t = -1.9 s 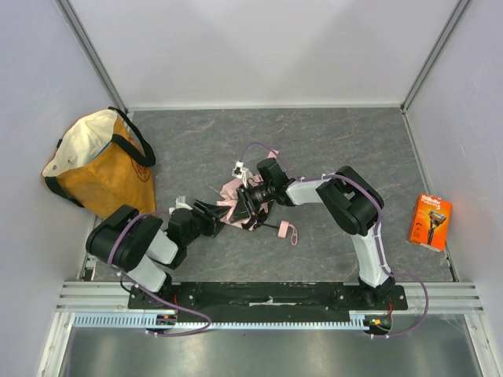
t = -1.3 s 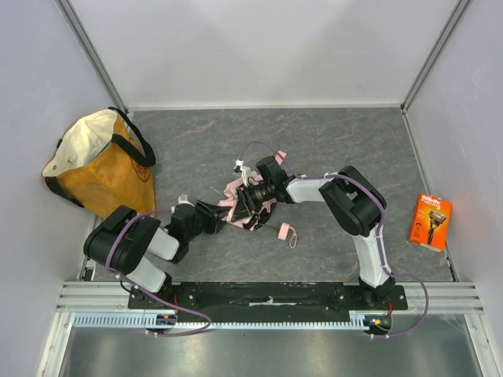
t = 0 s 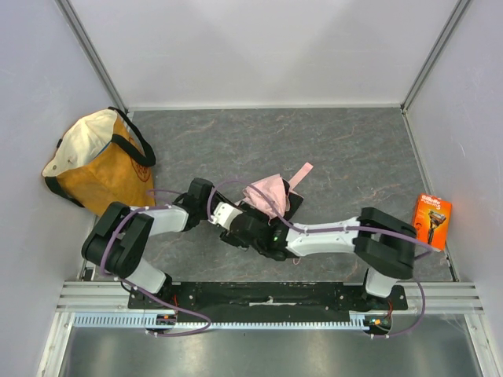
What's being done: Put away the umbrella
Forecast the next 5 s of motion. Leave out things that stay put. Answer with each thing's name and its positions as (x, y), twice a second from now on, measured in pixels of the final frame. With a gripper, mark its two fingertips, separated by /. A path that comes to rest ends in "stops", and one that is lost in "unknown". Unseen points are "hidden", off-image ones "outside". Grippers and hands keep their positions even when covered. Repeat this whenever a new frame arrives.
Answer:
pink folding umbrella: (266, 207) (264, 206) (260, 205) (253, 203) (245, 202) (241, 205) (242, 209) (247, 209) (252, 207) (251, 208) (247, 210)
robot's left gripper: (239, 220)/(243, 213) (238, 221)/(242, 213) (232, 219)/(236, 211) (222, 219)/(227, 210) (208, 227)/(217, 210) (216, 225)/(224, 209) (222, 220)/(225, 212) (225, 221)/(228, 213) (225, 224)/(229, 216) (225, 226)/(229, 217) (221, 227)/(225, 220)
robot's right gripper: (239, 231)/(250, 212) (245, 222)/(251, 214) (242, 218)/(242, 218) (232, 221)/(234, 219) (227, 221)/(229, 218) (227, 225)/(228, 223) (229, 224)/(230, 223) (225, 230)/(234, 221) (234, 233)/(246, 216) (230, 228)/(239, 217) (229, 228)/(230, 226)

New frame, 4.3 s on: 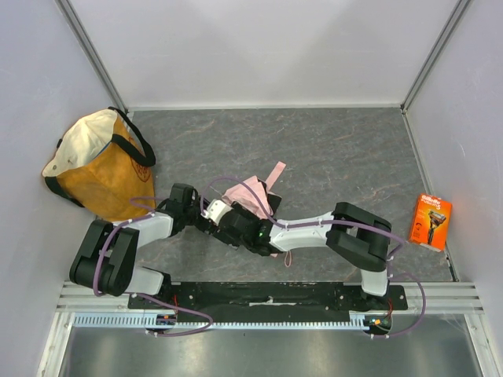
pink folding umbrella: (252, 207) (248, 209) (245, 211) (241, 213) (241, 216) (244, 218) (248, 216) (251, 214) (244, 215) (238, 216) (240, 217)
robot's left gripper: (225, 225)/(229, 217) (222, 226)/(227, 218) (218, 232)/(227, 214) (217, 231)/(227, 214) (221, 229)/(229, 217) (224, 225)/(228, 219) (225, 226)/(229, 220) (226, 229)/(230, 223) (220, 231)/(229, 214) (216, 230)/(227, 214) (223, 226)/(228, 218)
robot's right gripper: (232, 232)/(243, 216) (231, 224)/(231, 224) (229, 228)/(231, 225) (230, 231)/(231, 229) (229, 231)/(230, 230) (230, 231)/(232, 230) (223, 240)/(235, 228) (231, 233)/(236, 227) (225, 233)/(230, 226) (228, 234)/(230, 230) (229, 233)/(231, 230)

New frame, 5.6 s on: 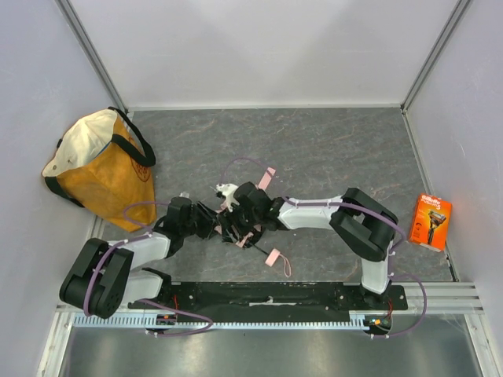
pink folding umbrella: (245, 218) (255, 220) (256, 221) (254, 219) (249, 213) (238, 202) (227, 203) (225, 201) (224, 202) (226, 201) (230, 203)
robot's left gripper: (225, 226)/(229, 220) (231, 232)/(235, 225) (230, 233)/(235, 226) (230, 232)/(234, 225) (225, 230)/(230, 221) (203, 229)/(213, 212) (205, 230)/(215, 213) (208, 229)/(212, 209) (202, 223)/(205, 202) (206, 219)/(210, 198) (207, 214)/(211, 200)
robot's right gripper: (223, 240)/(233, 230) (234, 248)/(244, 231) (236, 240)/(245, 227) (240, 232)/(240, 231) (236, 230)/(238, 227) (226, 218)/(229, 214) (221, 216)/(223, 212) (220, 215)/(222, 212) stops

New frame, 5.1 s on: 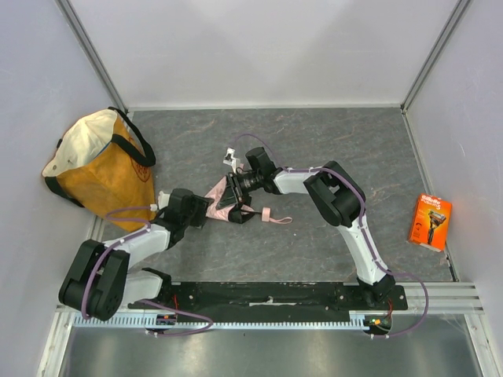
pink folding umbrella: (231, 203) (234, 207) (237, 211) (240, 211) (243, 210) (244, 209) (244, 209) (242, 209) (237, 206) stops
robot's left gripper: (208, 213)/(212, 200) (210, 210)/(216, 198) (216, 210)/(223, 199) (218, 211)/(224, 201) (219, 211)/(226, 201) (219, 211)/(225, 202) (219, 212)/(224, 204) (207, 219)/(220, 202) (204, 215)/(215, 200) (213, 220)/(224, 204) (216, 214)/(225, 198)
robot's right gripper: (221, 211)/(223, 211) (223, 209)/(226, 208) (229, 218)/(244, 210) (224, 222)/(238, 201) (228, 223)/(238, 208) (232, 217)/(239, 207) (233, 216)/(237, 212) (230, 215)/(234, 210) (228, 214)/(231, 210) (230, 215)/(232, 213) (230, 217)/(232, 215)

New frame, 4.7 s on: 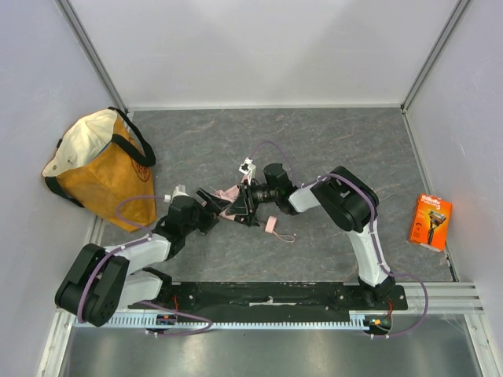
pink folding umbrella: (237, 207) (238, 207) (240, 210) (241, 215) (242, 215) (242, 215) (243, 216) (244, 216) (244, 215) (241, 214) (237, 211)
robot's left gripper: (218, 217)/(229, 202) (216, 214)/(226, 198) (220, 213)/(228, 196) (221, 219)/(228, 200) (225, 218)/(230, 203) (225, 216)/(229, 204) (227, 215)/(232, 204) (229, 216)/(234, 205) (228, 214)/(233, 203) (226, 212)/(232, 202) (219, 219)/(229, 201)
robot's right gripper: (230, 216)/(232, 214) (230, 216)/(232, 215) (232, 215)/(233, 215) (232, 219)/(233, 219) (232, 218)/(234, 219) (233, 218)/(234, 219) (229, 220)/(240, 215) (235, 229)/(249, 211) (238, 221)/(251, 208) (241, 217)/(243, 214) (232, 218)/(235, 213)

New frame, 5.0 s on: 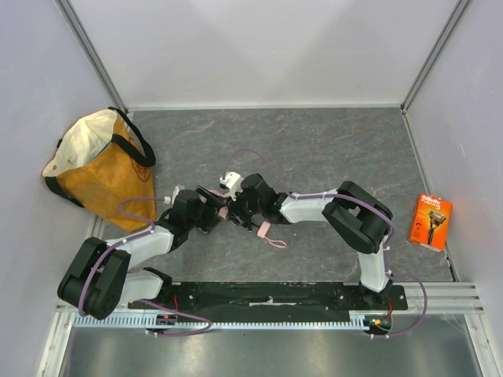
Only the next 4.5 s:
pink folding umbrella: (237, 211) (235, 211) (238, 214) (239, 214) (241, 214) (242, 214) (242, 213) (237, 209) (240, 216) (242, 221)
robot's left gripper: (219, 219)/(229, 201) (220, 218)/(227, 201) (220, 218)/(227, 200) (226, 209)/(228, 205) (227, 210)/(230, 204) (227, 210)/(230, 204) (227, 211)/(230, 205) (223, 208)/(226, 202) (221, 208)/(224, 202) (228, 217)/(232, 212)
robot's right gripper: (232, 218)/(235, 213) (229, 218)/(232, 213) (237, 222)/(240, 217) (239, 219)/(243, 215) (240, 228)/(256, 217) (269, 223)/(282, 222) (290, 245)/(290, 245) (264, 233)/(264, 233) (267, 227)/(267, 227) (276, 218)/(284, 217)

